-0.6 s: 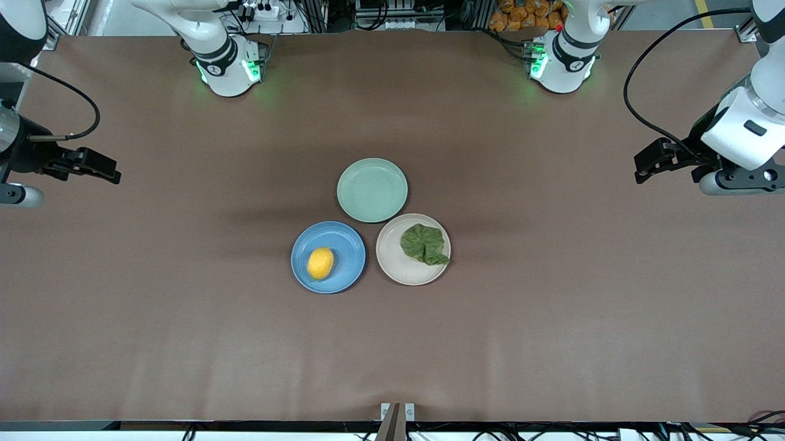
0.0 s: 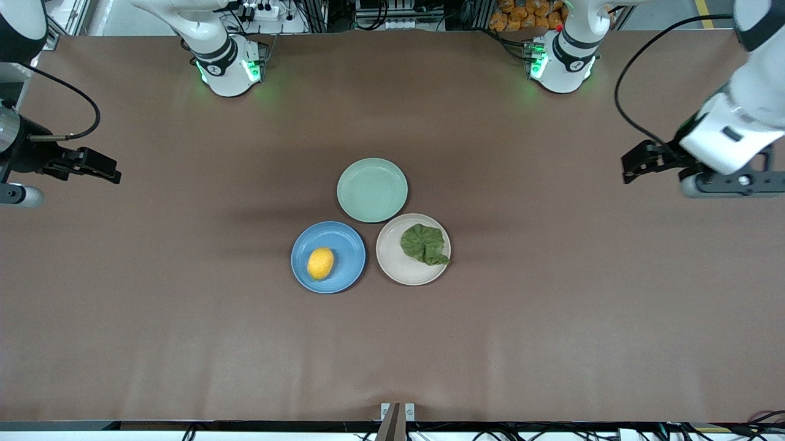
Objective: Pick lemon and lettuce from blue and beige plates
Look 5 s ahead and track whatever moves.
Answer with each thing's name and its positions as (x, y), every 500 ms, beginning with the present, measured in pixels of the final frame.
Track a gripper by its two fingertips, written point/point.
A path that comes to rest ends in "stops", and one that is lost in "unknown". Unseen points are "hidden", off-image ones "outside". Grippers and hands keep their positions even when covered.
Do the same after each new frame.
yellow lemon: (320, 263) (320, 263) (320, 263) (320, 263) (319, 263) (286, 261) (253, 259) (203, 256) (161, 253) (163, 252) (171, 250)
green lettuce leaf: (424, 244) (424, 244) (424, 244) (424, 244) (424, 244) hidden hidden hidden hidden hidden (553, 266)
robot's left gripper: (626, 180)/(677, 179) (519, 208)/(564, 209) (411, 226)/(448, 223) (398, 238)/(431, 239) (401, 243)/(433, 247) (405, 245)/(433, 248) (416, 248)/(421, 248) (427, 247)/(428, 247) (501, 252)/(502, 252) (572, 261)/(573, 261) (561, 268)/(579, 266)
robot's right gripper: (70, 176)/(118, 179) (115, 202)/(157, 206) (228, 249)/(260, 266) (294, 258)/(320, 277) (303, 259)/(331, 274) (311, 261)/(331, 271) (289, 261)/(309, 270) (189, 257)/(212, 261) (148, 253)/(169, 255) (154, 253)/(173, 256) (161, 252)/(180, 255)

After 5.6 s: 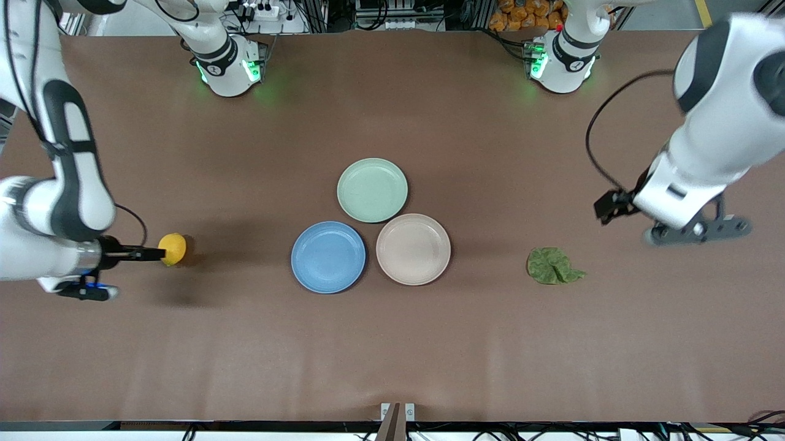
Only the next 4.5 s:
robot's left gripper: (603, 223)/(653, 218) (627, 178)/(682, 176) (629, 173)/(682, 172) (638, 169)/(692, 167) (647, 170)/(701, 168) (661, 174)/(714, 170) (657, 174)/(709, 171) stops
robot's right gripper: (133, 250)/(164, 253) (67, 226)/(108, 228) (73, 188)/(120, 191) (68, 164)/(115, 167) (63, 176)/(111, 175) (69, 173)/(118, 171) (77, 173)/(126, 168) (78, 170)/(127, 166) (76, 168)/(125, 164) (71, 163)/(120, 160)

